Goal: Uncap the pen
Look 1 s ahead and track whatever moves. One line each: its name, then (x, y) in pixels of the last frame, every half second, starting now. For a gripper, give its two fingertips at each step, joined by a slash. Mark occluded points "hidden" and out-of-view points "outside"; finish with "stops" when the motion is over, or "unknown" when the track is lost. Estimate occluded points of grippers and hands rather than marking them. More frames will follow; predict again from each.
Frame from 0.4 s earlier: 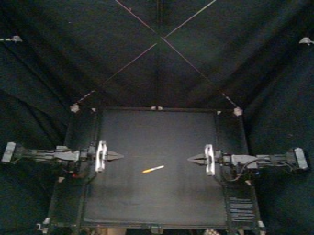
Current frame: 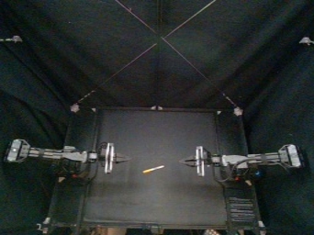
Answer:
left gripper: (131, 158)/(131, 159) (136, 158)/(134, 167) (137, 159)/(136, 167)
right gripper: (179, 161)/(179, 162) (162, 163)/(162, 171) (159, 167)/(159, 170)

